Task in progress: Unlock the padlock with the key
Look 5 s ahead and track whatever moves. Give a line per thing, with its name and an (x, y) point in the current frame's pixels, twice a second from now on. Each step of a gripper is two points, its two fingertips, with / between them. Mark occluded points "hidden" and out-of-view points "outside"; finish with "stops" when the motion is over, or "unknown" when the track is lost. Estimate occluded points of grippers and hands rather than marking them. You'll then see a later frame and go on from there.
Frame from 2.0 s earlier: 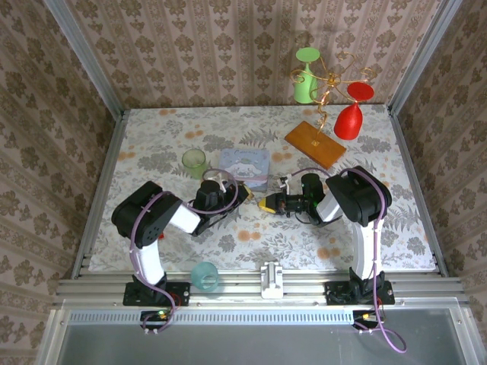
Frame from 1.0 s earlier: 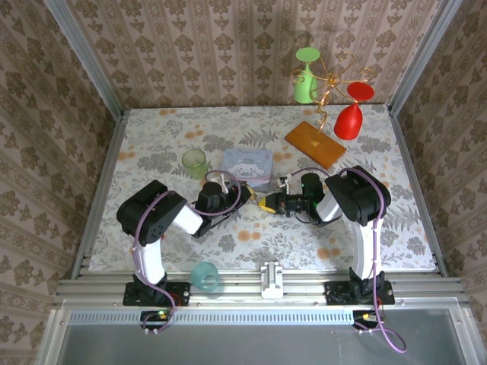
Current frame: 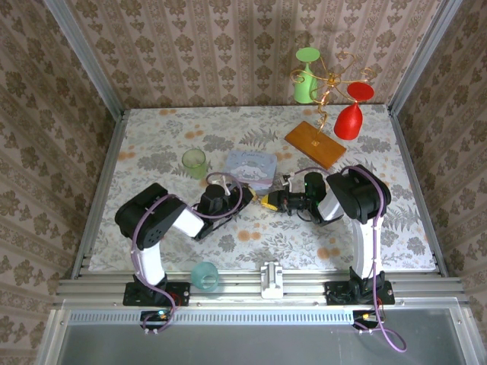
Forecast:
light blue tin box: (250, 171) (255, 174) (256, 173) (256, 174) (257, 175) (258, 176) stops
robot's right gripper: (263, 201)/(263, 201) (263, 204)/(263, 204) (262, 202)/(262, 202) (263, 204)/(263, 205) (264, 206)/(265, 207) (267, 211)/(269, 214) (279, 207)/(282, 206) (268, 215)/(268, 215) (265, 212)/(265, 212) stops

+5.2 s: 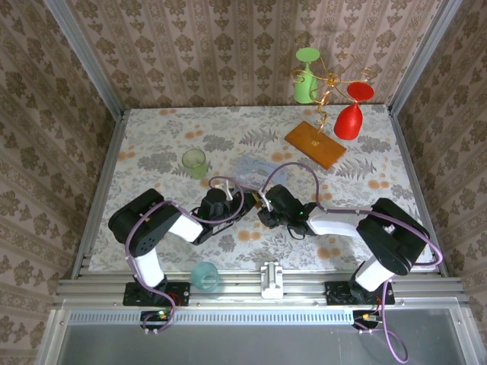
light blue tin box: (260, 179) (261, 181) (262, 182) (264, 183) (266, 181) (268, 178) stops
robot's left gripper: (257, 199)/(258, 198) (257, 201)/(258, 200) (258, 202)/(259, 202) (248, 204)/(252, 202) (247, 204)/(251, 204) (245, 203)/(249, 203) (257, 199)/(259, 200) (257, 204)/(259, 204) (257, 202)/(259, 202) (251, 191)/(253, 191) (247, 160)/(257, 162)
robot's right gripper: (263, 212)/(269, 208) (261, 211)/(261, 210) (260, 215)/(261, 214) (263, 219)/(263, 219) (261, 218)/(261, 218) (263, 210)/(264, 210) (263, 209)/(265, 209) (264, 211)/(270, 212) (279, 216)/(287, 217) (271, 217)/(281, 214) (275, 202)/(285, 200)

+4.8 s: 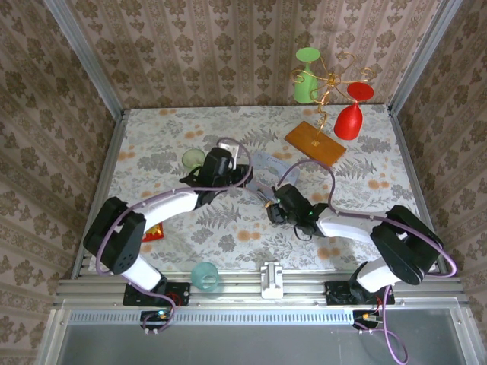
light blue tin box: (269, 177) (267, 173) (268, 172) (268, 171) (267, 170) (268, 170) (269, 170) (270, 169) (270, 168) stops
brass padlock: (266, 201) (265, 198) (264, 196) hidden hidden hidden (266, 195) (267, 194) (268, 192) (269, 191) (272, 187)
robot's left gripper: (243, 169)/(251, 170) (246, 167)/(256, 170) (247, 165)/(258, 168) (246, 165)/(256, 167) (242, 168)/(252, 169) (237, 172)/(247, 174) (238, 179)/(248, 181) (251, 164)/(262, 167) (254, 167)/(262, 169) (255, 167)/(262, 169) (259, 169)/(264, 170)
robot's right gripper: (272, 209)/(282, 206) (275, 197)/(286, 195) (264, 203)/(276, 198) (262, 203)/(273, 198) (262, 201)/(268, 198) (264, 203)/(269, 202) (265, 204)/(269, 203) (264, 201)/(267, 201) (267, 198)/(270, 199) (266, 195)/(269, 197) (262, 190)/(265, 193)

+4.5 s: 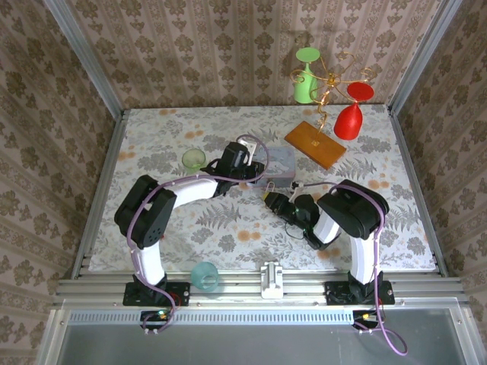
light blue tin box: (271, 167) (272, 165) (272, 163) (273, 162) (275, 161) (275, 161) (275, 161) (275, 162) (277, 163) (279, 165) (281, 167)
brass padlock: (269, 191) (272, 187) (275, 183) (277, 182) (279, 181) (279, 180) (283, 179) (289, 178) (292, 178) (295, 179) (296, 179)
robot's left gripper: (255, 167)/(262, 169) (259, 169)/(264, 170) (259, 170)/(264, 171) (260, 172)/(265, 174) (244, 193)/(249, 194) (275, 154)/(283, 157) (274, 161)/(281, 164) (275, 164)/(280, 167) (279, 168)/(283, 170) (278, 169)/(281, 171) (274, 169)/(278, 171)
robot's right gripper: (266, 195)/(269, 197) (262, 190)/(265, 193) (270, 185)/(273, 188) (278, 180)/(281, 183) (278, 181)/(281, 184) (280, 185)/(283, 188) (283, 181)/(286, 184) (287, 177)/(291, 180) (294, 178)/(298, 181) stops

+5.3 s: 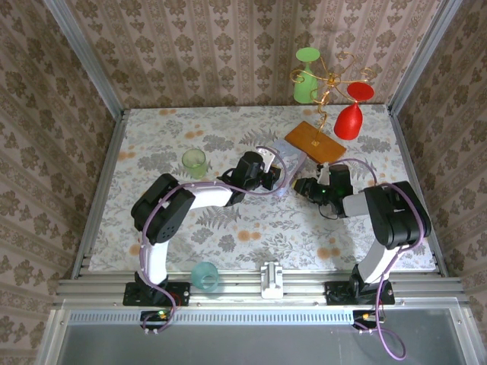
light blue tin box: (281, 167) (282, 168) (282, 168) (283, 168) (283, 168) (279, 169) (264, 168) (256, 169) stops
brass padlock: (295, 180) (297, 180) (298, 179) (300, 179) (308, 171) (314, 171) hidden (317, 201) stops
robot's left gripper: (274, 169)/(277, 171) (274, 169)/(277, 171) (274, 169)/(278, 170) (273, 168)/(276, 170) (272, 168)/(275, 169) (271, 168)/(274, 169) (246, 156)/(251, 157) (241, 157)/(248, 159) (231, 156)/(241, 158) (152, 158)/(181, 155) (119, 198)/(147, 189)
robot's right gripper: (294, 185)/(297, 188) (299, 186)/(303, 189) (301, 188)/(305, 191) (299, 180)/(302, 183) (302, 172)/(305, 174) (310, 170)/(315, 173) (316, 190)/(322, 192) (313, 203)/(320, 203) (311, 203)/(320, 202) (311, 184)/(332, 182) (339, 178)/(365, 181)

